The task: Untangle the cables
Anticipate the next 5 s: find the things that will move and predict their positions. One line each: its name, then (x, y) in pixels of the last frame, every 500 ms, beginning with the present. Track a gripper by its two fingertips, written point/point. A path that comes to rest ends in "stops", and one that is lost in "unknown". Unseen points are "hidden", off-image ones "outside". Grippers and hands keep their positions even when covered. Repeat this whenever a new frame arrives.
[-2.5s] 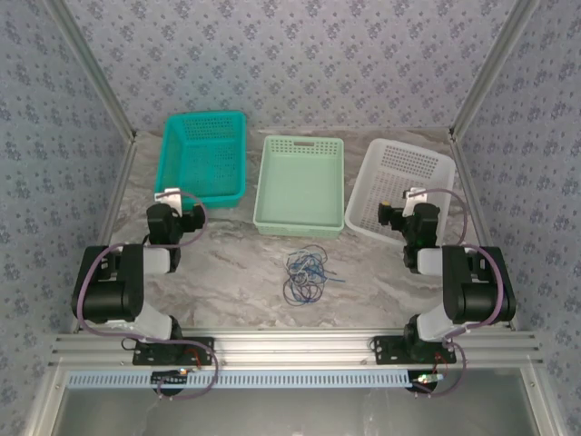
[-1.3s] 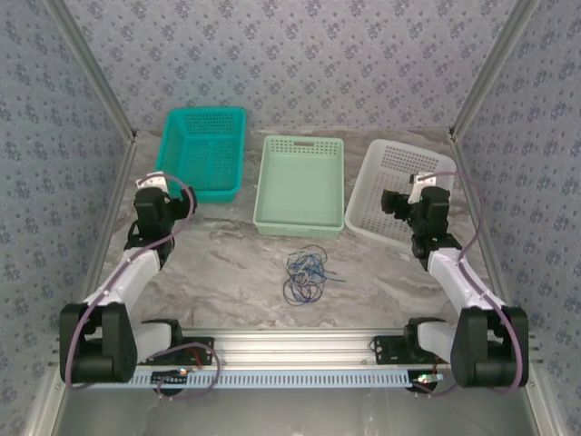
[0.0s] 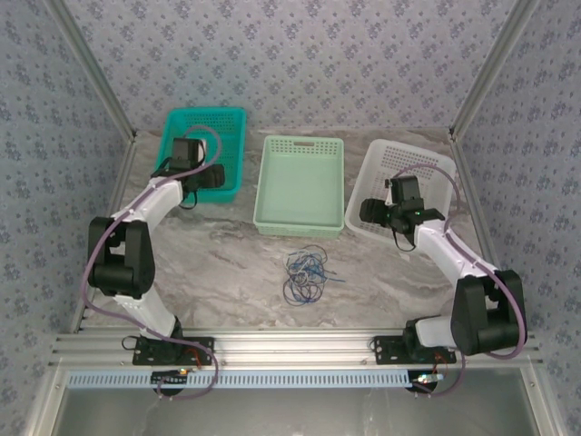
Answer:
teal plastic basket: (203, 154) (205, 163) (206, 173) stops
white cable: (300, 267) (300, 267) (300, 267) (300, 267) (300, 267) (300, 267) (300, 267) (290, 260) (289, 253) (288, 245) (287, 238)
robot's left gripper: (193, 175)/(217, 174) (212, 188)/(230, 189) (213, 207)/(232, 207) (212, 211)/(232, 211) (199, 205)/(226, 204) (198, 207)/(225, 206) (197, 207)/(224, 206) (218, 206)/(243, 208) (249, 211)/(270, 223) (273, 220)/(289, 236) (273, 217)/(281, 221)
robot's right gripper: (366, 210)/(389, 214) (352, 216)/(375, 216) (325, 241)/(345, 235) (294, 254)/(311, 246) (274, 257)/(290, 250) (271, 259)/(283, 254) (277, 261)/(277, 261) (271, 238)/(271, 237) (275, 228)/(275, 228) stops

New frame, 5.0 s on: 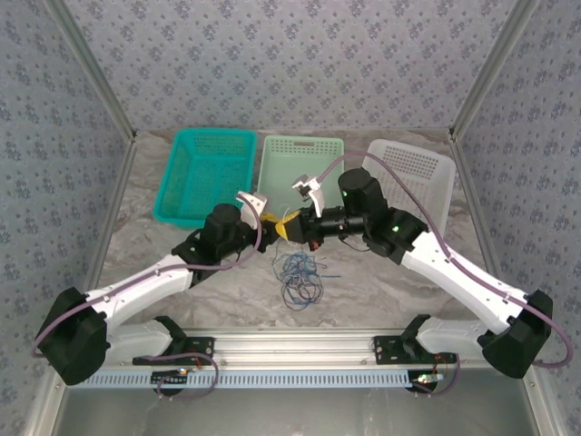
white cable: (287, 238) (288, 221) (287, 215) (289, 210) (292, 207) (295, 203) (295, 200) (296, 200) (300, 201) (300, 209) (296, 215)
robot's left gripper: (274, 217)/(282, 222) (262, 216)/(267, 219) (258, 225)/(265, 227) (245, 229)/(262, 234) (244, 207)/(273, 214) (252, 199)/(264, 184) (274, 199)/(275, 178) (285, 202)/(283, 179) (297, 203)/(293, 179) (303, 189)/(298, 173) (298, 182)/(295, 170)
robot's right gripper: (278, 228)/(278, 228) (294, 225)/(295, 224) (304, 206)/(304, 206) (297, 193)/(298, 192) (291, 196)/(292, 195) (290, 193)/(291, 193) (285, 192)/(286, 191) (285, 190)/(286, 189) (287, 192)/(287, 192) (289, 208)/(289, 208) (286, 220)/(286, 220)

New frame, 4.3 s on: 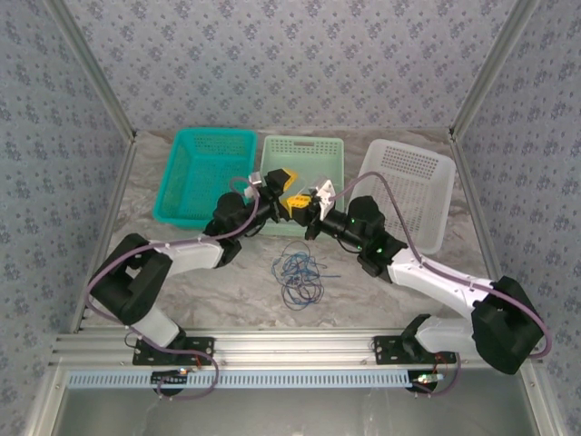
white cable: (300, 205) (300, 213) (290, 216) (269, 201) (251, 196) (231, 183) (212, 167) (202, 169) (209, 190) (215, 199) (215, 199)
robot's left gripper: (301, 195)/(296, 175) (301, 184)/(296, 171) (292, 175)/(291, 171) (259, 153)/(259, 153) (237, 153)/(237, 153) (211, 118)/(211, 118) (194, 97)/(194, 97) (197, 121)/(198, 120) (206, 162)/(211, 160) (206, 186)/(232, 178) (199, 189)/(227, 181)
robot's right gripper: (288, 202)/(288, 201) (287, 214)/(287, 214) (278, 225)/(278, 224) (270, 227)/(270, 227) (261, 224)/(262, 223) (234, 211)/(236, 208) (255, 232)/(260, 228) (281, 253)/(288, 249) (301, 258)/(310, 253) (306, 262)/(315, 258) (306, 275)/(313, 271)

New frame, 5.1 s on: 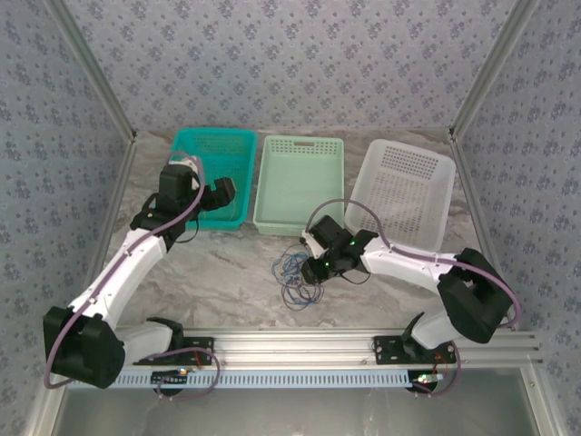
black cable: (300, 273) (300, 273) (301, 273) (305, 266) (307, 253) (307, 247) (307, 244) (301, 240) (292, 237) (289, 227) (285, 218)
blue cable bundle: (300, 279) (300, 279) (300, 279) (302, 277) (307, 270) (308, 270) (306, 267) (301, 264) (295, 264) (297, 265) (302, 273)
robot's left gripper: (199, 192)/(228, 185) (203, 195)/(232, 188) (205, 197)/(233, 190) (215, 197)/(244, 194) (254, 196)/(279, 206) (283, 205)/(302, 225) (306, 210)/(311, 215) (297, 194)/(297, 194) (299, 191)/(300, 191) (307, 183)/(307, 184) (296, 146)/(296, 147)
robot's right gripper: (306, 276)/(313, 272) (306, 278)/(314, 273) (312, 278)/(313, 277) (315, 261)/(315, 261) (311, 222)/(311, 222) (311, 213)/(311, 213) (310, 216)/(311, 215) (326, 224)/(329, 221) (305, 254)/(323, 236) (282, 244)/(306, 222) (281, 251)/(301, 235)

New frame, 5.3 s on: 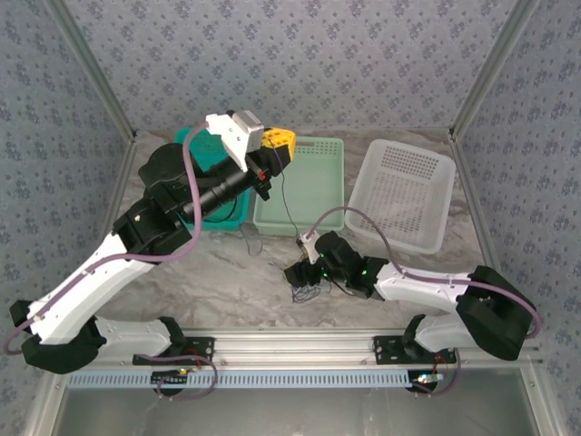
black cable: (280, 216) (290, 209) (290, 210) (290, 207) (293, 205) (312, 204) (354, 192) (382, 192) (378, 196) (374, 199) (374, 200)
robot's left gripper: (293, 135)/(294, 136) (285, 121)/(286, 122) (294, 127)/(295, 128) (291, 126)/(292, 127) (249, 127)/(249, 128) (263, 139)/(264, 139) (331, 128)/(332, 129) (387, 131)/(388, 131) (394, 140)/(395, 140) stops
robot's right gripper: (286, 269)/(303, 257) (294, 270)/(318, 253) (305, 257)/(330, 233) (307, 256)/(320, 242) (340, 216)/(341, 215) (368, 195)/(370, 194) (428, 185)/(430, 185) (445, 208)/(447, 209) (441, 212)/(449, 217) (398, 196)/(424, 201) (360, 189)/(385, 186)

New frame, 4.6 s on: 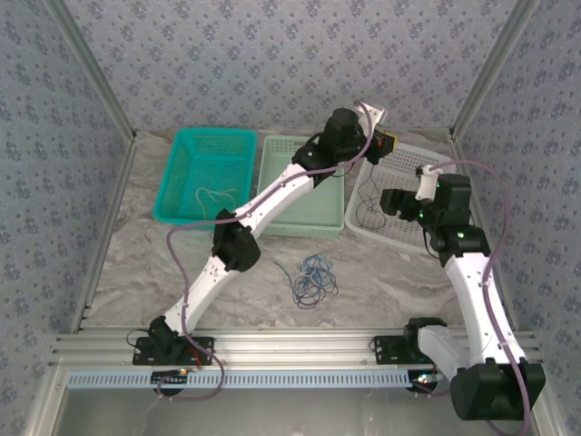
black cable: (373, 200) (374, 200) (383, 198) (405, 202) (413, 220) (409, 223) (410, 221) stops
robot's left gripper: (395, 140)/(395, 140) (393, 143)/(394, 143) (392, 143)/(393, 143) (378, 141)/(397, 147) (370, 160)/(394, 168) (341, 152)/(370, 163) (269, 186)/(299, 191) (252, 205)/(283, 209) stops
robot's right gripper: (386, 193)/(412, 196) (360, 187)/(382, 185) (376, 187)/(377, 186) (430, 169)/(431, 169) (414, 194)/(415, 194) (397, 202)/(421, 207) (344, 223)/(364, 217) (313, 255)/(328, 251) (304, 266)/(318, 264) (306, 260)/(311, 260) (318, 247)/(318, 247)

